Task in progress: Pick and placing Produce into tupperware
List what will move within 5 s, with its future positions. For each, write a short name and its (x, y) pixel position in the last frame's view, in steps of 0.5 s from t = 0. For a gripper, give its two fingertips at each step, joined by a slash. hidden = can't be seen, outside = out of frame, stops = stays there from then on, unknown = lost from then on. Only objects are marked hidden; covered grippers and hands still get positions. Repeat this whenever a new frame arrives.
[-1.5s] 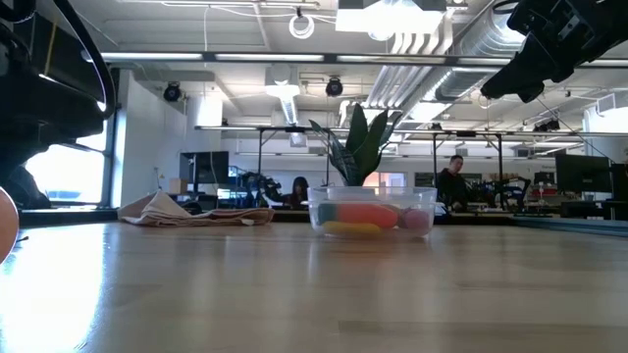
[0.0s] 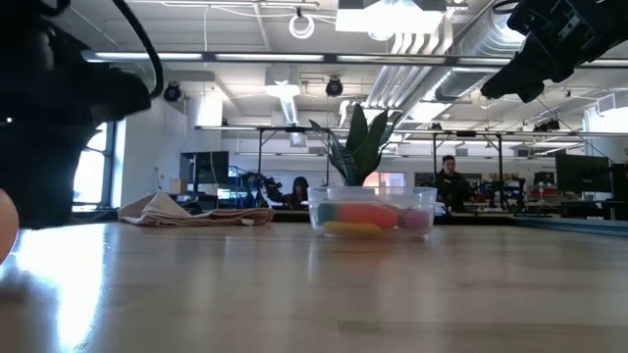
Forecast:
clear plastic container: (372, 212) (372, 212) (372, 212) (371, 211) (369, 211) (367, 210) (362, 211) (357, 212) stops
robot's left gripper: (40, 222)/(54, 220) (209, 133)/(217, 129) (334, 92)/(339, 85) (356, 161)/(360, 158) (347, 181)/(350, 180) (338, 194)/(342, 194) (339, 200)/(342, 200) (339, 200)/(342, 200) (341, 178)/(349, 176) (262, 128)/(264, 122) (76, 20)/outside

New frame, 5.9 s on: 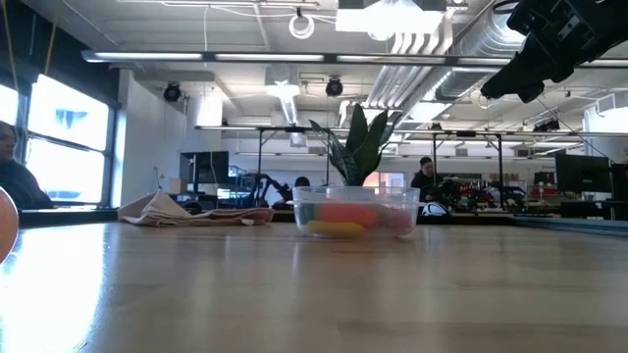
robot's left gripper: outside (39, 94)/outside (22, 166)/outside (26, 185)/outside outside outside outside outside outside outside outside

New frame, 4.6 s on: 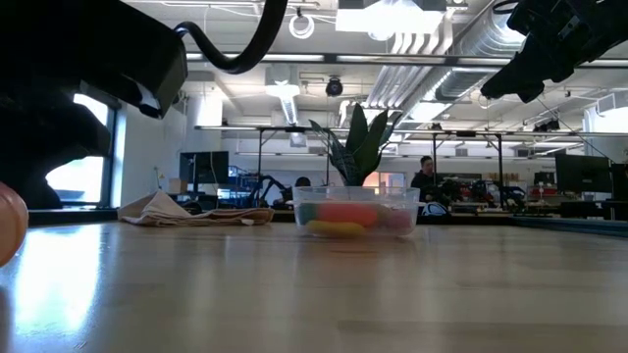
orange toy peach: (0, 225) (0, 225) (24, 197) (103, 157) (210, 162) (316, 168) (325, 188) (323, 194) stops
robot's left gripper: outside outside outside (174, 149)/(147, 147) (328, 114)/(338, 111) (343, 148)/(354, 143) (335, 175)/(342, 174) (335, 153)/(342, 150) (334, 58)/(338, 44) (310, 35)/(309, 26) outside

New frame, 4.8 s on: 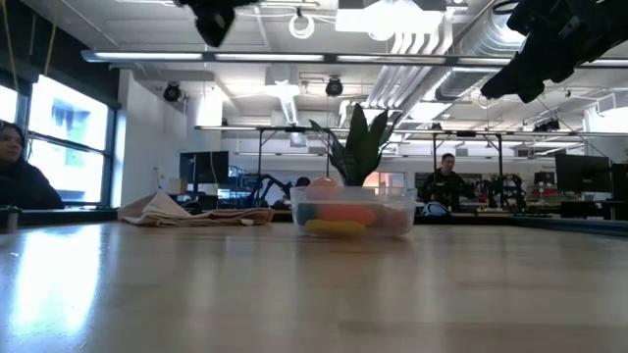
robot's left gripper: outside outside outside outside (154, 20)/(154, 20) (152, 82)/(152, 82) stops
robot's right gripper: (483, 92)/(482, 94) (483, 92)/(482, 94) (483, 92)/(482, 94) (483, 92)/(482, 94) (483, 92)/(482, 94) (483, 92)/(482, 94) (466, 65)/(466, 68) outside (505, 3)/(503, 7) (496, 63)/(495, 64) (489, 100)/(489, 100)

